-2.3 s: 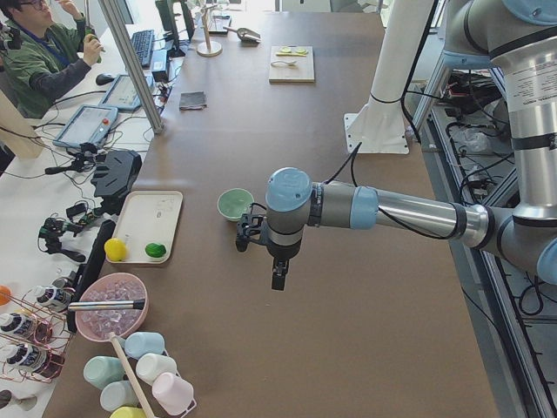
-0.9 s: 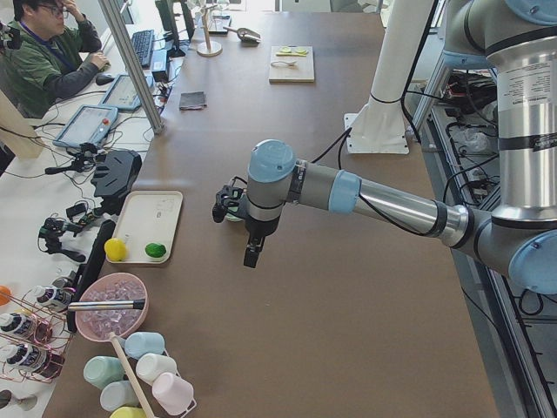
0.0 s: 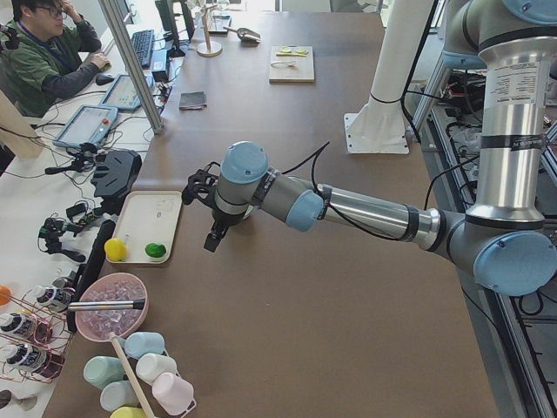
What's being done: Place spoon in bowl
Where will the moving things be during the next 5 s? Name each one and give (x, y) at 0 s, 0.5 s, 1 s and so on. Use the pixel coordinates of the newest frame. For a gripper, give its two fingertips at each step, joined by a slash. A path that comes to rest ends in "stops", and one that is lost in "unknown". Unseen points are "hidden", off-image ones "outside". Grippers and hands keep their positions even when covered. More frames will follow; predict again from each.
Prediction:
green bowl: (235, 205) (235, 205) (235, 205) (235, 205) (235, 205) (235, 205) (240, 188) (249, 161) (259, 135) (271, 125) (271, 125)
robot's left gripper: (212, 247)/(228, 221) (216, 238)/(231, 215) (216, 234)/(229, 212) (221, 231)/(233, 210) (223, 225)/(235, 207) (227, 228)/(238, 213) (229, 208)/(230, 206) (232, 176)/(233, 175) (254, 143)/(254, 142) (266, 133)/(266, 132) (260, 137)/(263, 123)
robot's right gripper: outside (276, 13)/(275, 6) (271, 29)/(271, 22) (270, 33)/(270, 26) stops

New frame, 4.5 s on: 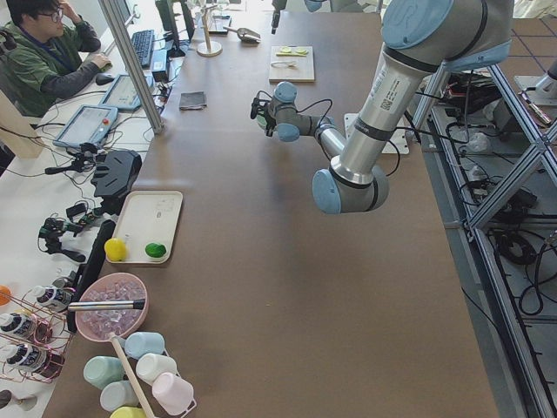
white spoon: (285, 63) (285, 63) (285, 63) (285, 63) (285, 63) (285, 63) (285, 63) (284, 63) (281, 66) (279, 69) (274, 88)
robot's left gripper: (266, 133)/(266, 132) (262, 137)/(264, 124) (240, 151)/(246, 131) (219, 211)/(232, 189) (208, 258)/(224, 234) stops
robot's right gripper: (271, 33)/(271, 26) (270, 33)/(269, 27) (270, 35)/(270, 29) (271, 44)/(272, 37) (276, 54)/(277, 46) (277, 63)/(278, 55) (276, 64)/(277, 58) (276, 64)/(277, 61) (276, 63)/(277, 62) (270, 67)/(271, 66) (266, 88)/(268, 87)

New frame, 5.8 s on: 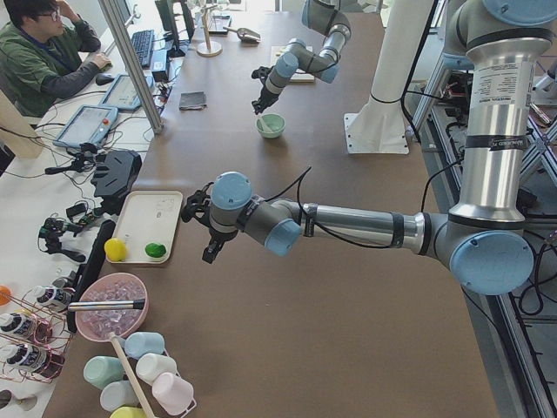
robot's left gripper: (212, 257)/(227, 232) (212, 257)/(228, 233) (214, 262)/(230, 237) (235, 290)/(248, 264) (249, 288)/(261, 261) (245, 284)/(258, 254) (251, 295)/(262, 262) (251, 294)/(262, 261) (251, 296)/(262, 263) (250, 296)/(261, 263) (245, 301)/(257, 268)
robot's right gripper: (254, 112)/(257, 111) (254, 107)/(264, 101) (256, 82)/(263, 71) (257, 58)/(258, 45) (263, 30)/(260, 19) (280, 7)/outside (295, 5)/outside (290, 4)/outside (288, 6)/(289, 0) stops

